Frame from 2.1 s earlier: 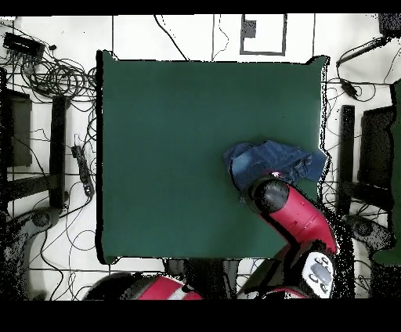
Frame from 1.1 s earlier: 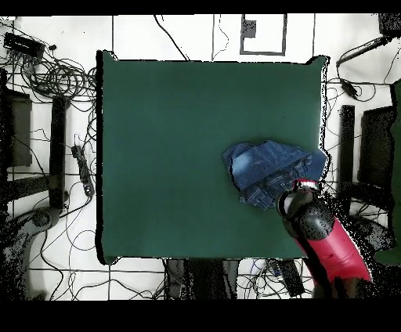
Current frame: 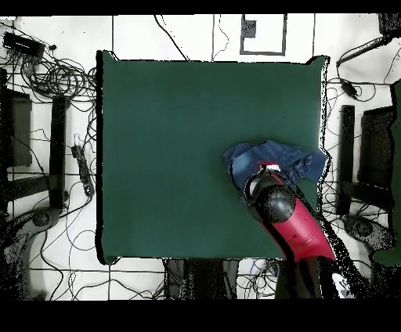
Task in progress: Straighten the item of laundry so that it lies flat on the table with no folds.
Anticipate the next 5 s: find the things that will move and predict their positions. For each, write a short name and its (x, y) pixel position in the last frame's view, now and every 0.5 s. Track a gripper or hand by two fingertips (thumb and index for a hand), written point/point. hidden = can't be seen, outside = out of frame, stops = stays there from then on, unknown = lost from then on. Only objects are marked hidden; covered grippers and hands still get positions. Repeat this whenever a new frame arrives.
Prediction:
gripper: (274, 168)/(274, 181) (263, 165)/(263, 177) (239, 173)/(241, 186) (246, 186)/(247, 198) (266, 191)/(266, 204) (276, 185)/(275, 198) (272, 181)/(272, 193) (265, 180)/(265, 192) (261, 183)/(261, 195) (249, 187)/(250, 199) (256, 203)/(257, 215)

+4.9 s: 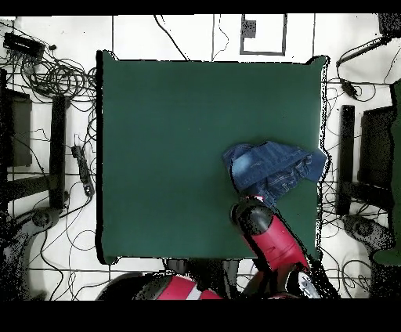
gripper: (258, 205)/(259, 217) (273, 211)/(273, 223) (279, 203)/(278, 214) (275, 197)/(274, 209) (277, 184)/(275, 196) (278, 178)/(276, 190) (255, 179)/(254, 191) (246, 186)/(246, 198) (250, 192)/(250, 204) stops

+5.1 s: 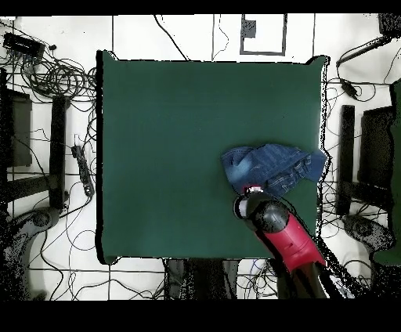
gripper: (250, 192)/(251, 204) (245, 200)/(246, 211) (257, 213)/(258, 225) (270, 214)/(270, 226) (274, 211)/(274, 224) (276, 212)/(275, 225) (275, 211)/(274, 223) (271, 208)/(270, 220) (269, 207)/(269, 219) (269, 206)/(269, 218) (272, 200)/(271, 211)

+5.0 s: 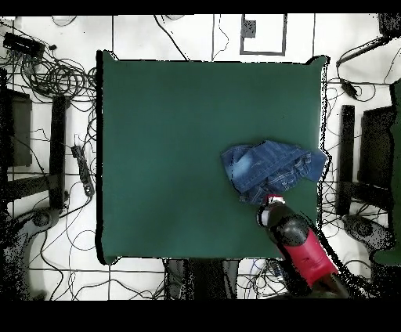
blue denim jeans: (271, 170) (271, 168) (271, 166) (271, 166) (271, 165) (274, 163) (281, 167) (294, 179) (309, 193) (311, 202) (298, 185)
human hand: outside outside outside outside (31, 18)/(26, 23) (38, 23)/(33, 33) outside outside outside outside outside
gripper: (272, 199)/(271, 211) (272, 196)/(271, 207) (270, 196)/(270, 198) (270, 196)/(270, 196) (269, 196)/(269, 196) (275, 192)/(275, 192) (299, 189)/(299, 189) (316, 194)/(316, 194) (331, 212)/(331, 212) (350, 223)/(350, 223) (346, 172)/(346, 172)

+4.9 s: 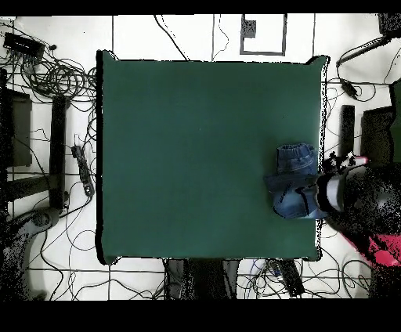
blue denim jeans: (298, 185) (299, 185) (305, 185) (300, 185) (293, 184) (289, 182) (285, 180) (284, 180) stops
gripper: (349, 179)/(349, 179) (349, 166)/(349, 166) (368, 175)/(368, 175) (344, 164)/(344, 164) (308, 153)/(308, 153) (288, 151)/(288, 151) (276, 154)/(276, 154) (272, 153)/(272, 153) (272, 154)/(272, 154) (270, 143)/(273, 161) (269, 133)/(271, 151)

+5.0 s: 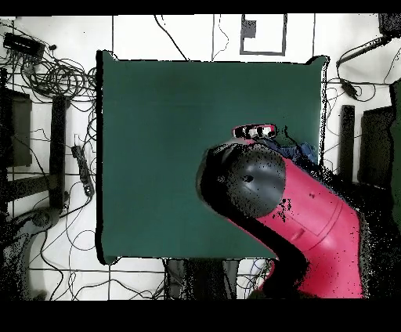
gripper: (267, 136)/(269, 155) (306, 140)/(305, 159) (375, 174)/(371, 191) (376, 159)/(371, 176) (361, 140)/(358, 156) (343, 139)/(341, 154) (329, 135)/(328, 149) (305, 135)/(305, 149) (283, 128)/(284, 141) (286, 131)/(287, 144) (293, 141)/(294, 155)

